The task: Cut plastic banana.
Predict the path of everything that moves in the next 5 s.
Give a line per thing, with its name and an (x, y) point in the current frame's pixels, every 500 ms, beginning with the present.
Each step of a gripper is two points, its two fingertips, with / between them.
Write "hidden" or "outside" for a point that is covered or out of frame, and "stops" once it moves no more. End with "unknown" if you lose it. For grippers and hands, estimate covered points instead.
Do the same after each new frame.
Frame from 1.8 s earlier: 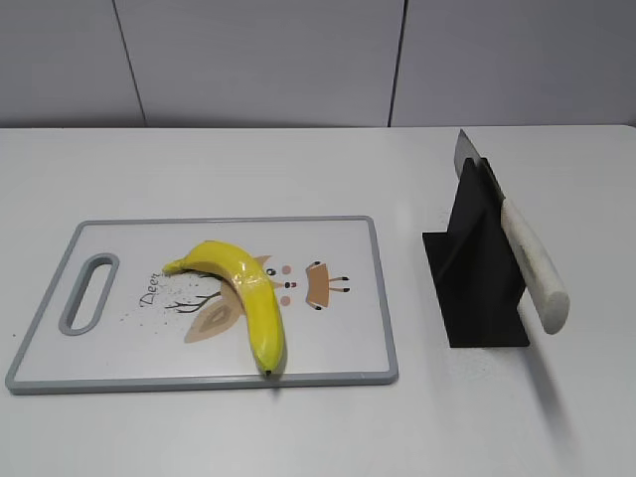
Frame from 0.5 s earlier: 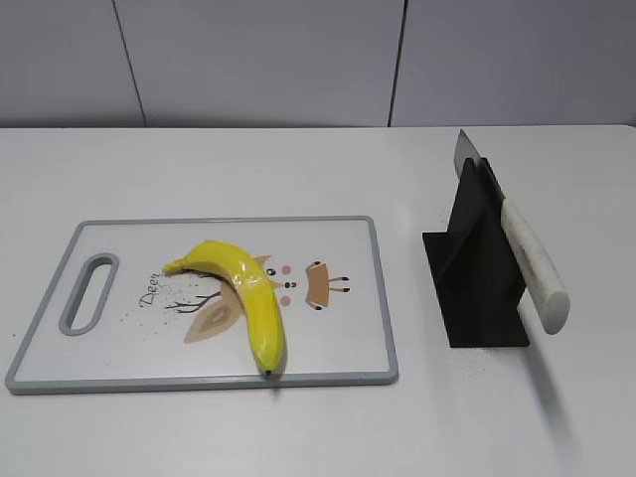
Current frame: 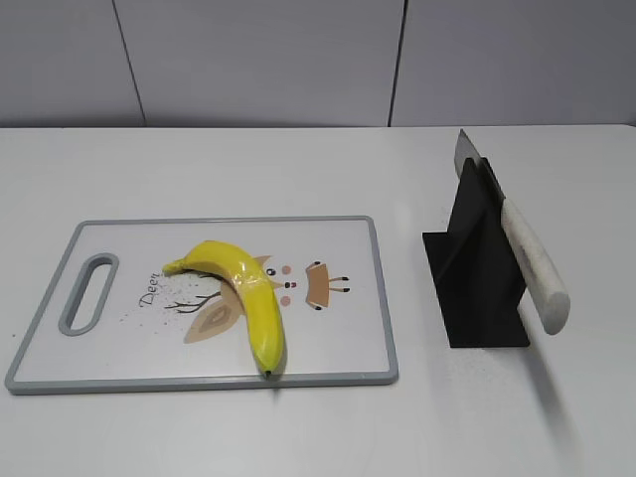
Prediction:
white-handled knife: (510, 228) (510, 228) (510, 228) (510, 228) (510, 228) (510, 228) (511, 225) (534, 189) (527, 130) (479, 76) (415, 49)
robot's right gripper: outside outside outside (565, 243)/(631, 236) (518, 283)/(578, 274) (504, 310)/(558, 299) (519, 305)/(542, 302) (540, 256)/(565, 254) (584, 174)/(610, 174) (562, 124)/(584, 115) (477, 105)/(489, 90)

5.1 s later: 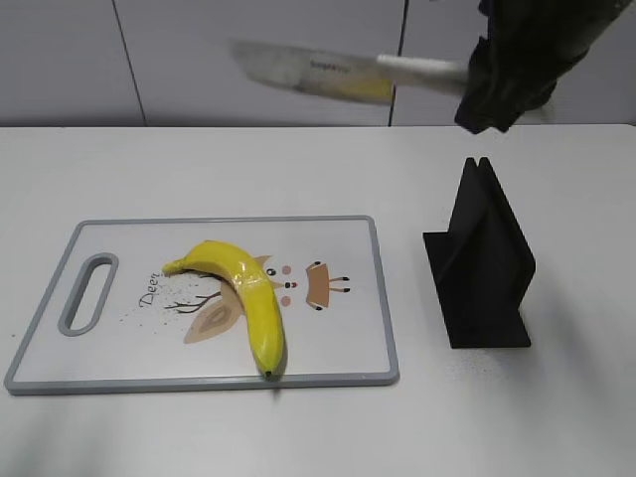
white-handled knife: (380, 79) (306, 161) (278, 183) (265, 174) (265, 184) (267, 198) (270, 213) (268, 192) (266, 170) (309, 122) (382, 55)
robot's left gripper: outside (55, 107)/(68, 175) (145, 164)/(145, 218) (156, 197)/(156, 198) (177, 266)/(177, 267) (190, 304)/(190, 304) (178, 245)/(178, 245) (160, 182)/(160, 183) (171, 105)/(186, 168) (73, 62)/(121, 106) outside
robot's right gripper: (462, 126)/(470, 110) (410, 169)/(407, 153) (384, 186)/(380, 171) (366, 175)/(363, 160) (360, 247)/(358, 234) (366, 296)/(364, 283) (374, 230)/(371, 217) (366, 169)/(362, 154) (354, 167)/(352, 154) (372, 130)/(380, 119) (402, 77)/(419, 71)

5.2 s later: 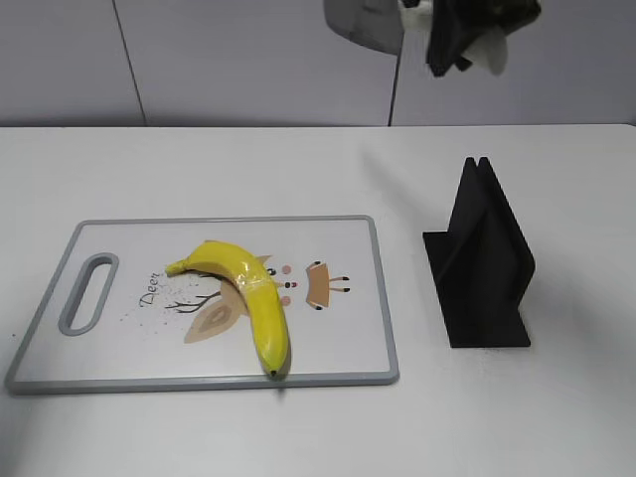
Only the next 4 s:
white-handled knife: (411, 28) (477, 97) (528, 149) (530, 165) (526, 195) (519, 218) (514, 236) stops
robot's right gripper: (435, 69)/(455, 66) (558, 141)/(581, 142) (538, 198)/(560, 200) (539, 203)/(561, 205) (538, 253)/(560, 256) (506, 266)/(579, 275) (629, 305)/outside outside outside

